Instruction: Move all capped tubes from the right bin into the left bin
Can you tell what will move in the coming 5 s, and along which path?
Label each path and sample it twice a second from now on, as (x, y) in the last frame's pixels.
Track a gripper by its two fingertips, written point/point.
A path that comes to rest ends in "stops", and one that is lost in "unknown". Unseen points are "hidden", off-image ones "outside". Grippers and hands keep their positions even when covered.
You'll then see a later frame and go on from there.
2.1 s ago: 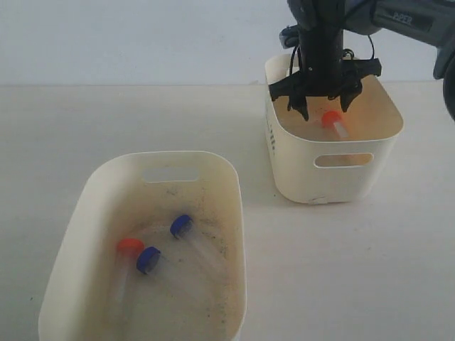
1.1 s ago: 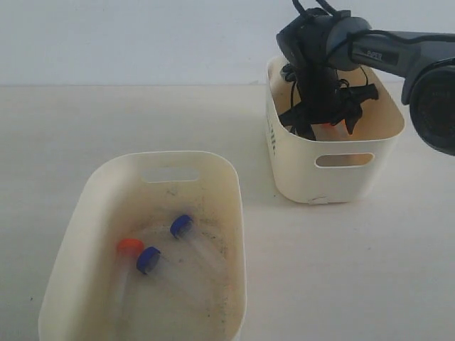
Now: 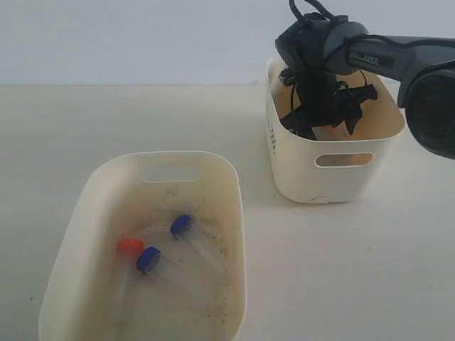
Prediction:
clear tube with orange cap: (341, 134) (345, 134) (352, 134) stops
cream bin with checkered print: (333, 131) (337, 131) (341, 131) stops
robot's right gripper: (320, 141)/(353, 129) (333, 138)/(359, 128) (347, 132)/(349, 132) (333, 127)/(356, 119) (332, 127)/(357, 120) (325, 121)/(363, 113) (317, 134)/(370, 124) (315, 143)/(367, 134) (325, 144)/(358, 136) (322, 144)/(367, 132) (330, 145)/(360, 136)

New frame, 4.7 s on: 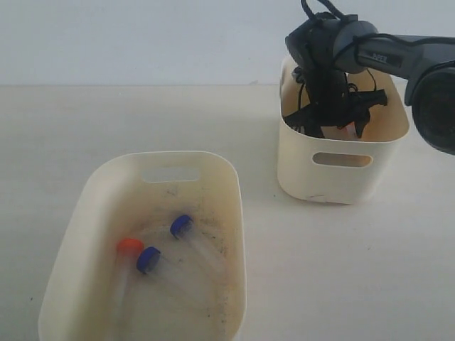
clear tube with orange cap: (352, 136) (351, 137) (350, 136) (353, 136) (355, 135) (356, 134) (356, 134) (357, 134) (354, 135) (346, 136) (339, 137)
robot's right gripper: (326, 144)/(359, 136) (344, 142)/(358, 137) (343, 140)/(358, 135) (339, 133)/(347, 131) (333, 135)/(364, 125) (336, 132)/(367, 122) (336, 124)/(372, 112) (332, 141)/(368, 129) (330, 145)/(366, 134) (325, 147)/(361, 136) (307, 143)/(344, 136)

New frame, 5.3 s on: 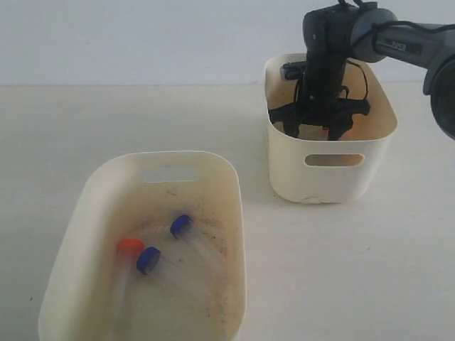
clear tube with orange cap: (334, 137) (342, 137) (346, 137) (346, 137) (336, 136) (329, 136) stops
cream bin with checkered print: (329, 130) (337, 130) (342, 129) (341, 129) (329, 130) (323, 131) stops
robot's right gripper: (295, 146)/(331, 141) (317, 117)/(355, 107) (331, 133)/(368, 121) (327, 132)/(363, 120) (321, 126)/(354, 117) (311, 112)/(343, 101) (303, 112)/(336, 103) (298, 117)/(330, 107) (301, 123)/(333, 113) (304, 133)/(335, 122) (310, 128)/(340, 115)

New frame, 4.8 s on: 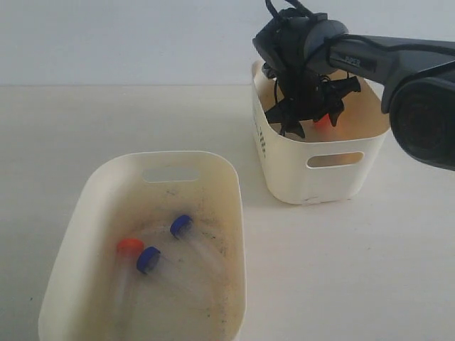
clear tube with orange cap: (326, 135) (329, 136) (330, 136) (331, 135) (332, 135) (331, 136) (329, 125) (324, 106) (325, 49) (293, 61) (188, 216)
robot's right gripper: (306, 132)/(336, 120) (312, 134)/(341, 120) (312, 139)/(341, 125) (314, 140)/(339, 131) (321, 143)/(340, 134) (323, 142)/(340, 135) (321, 139)/(339, 132) (316, 108)/(334, 102) (313, 42)/(335, 38) (283, 29)/(313, 28) (160, 190)/(199, 183)

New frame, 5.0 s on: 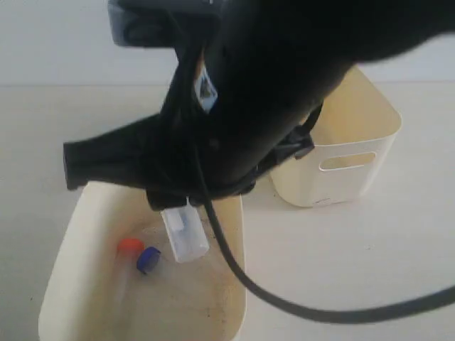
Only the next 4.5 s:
clear tube with blue cap: (176, 278) (179, 272) (182, 268) stops
robot's right gripper: (159, 198)/(197, 192) (130, 242)/(214, 226) (231, 189)/(234, 188) (271, 167)/(273, 166) outside outside outside stops

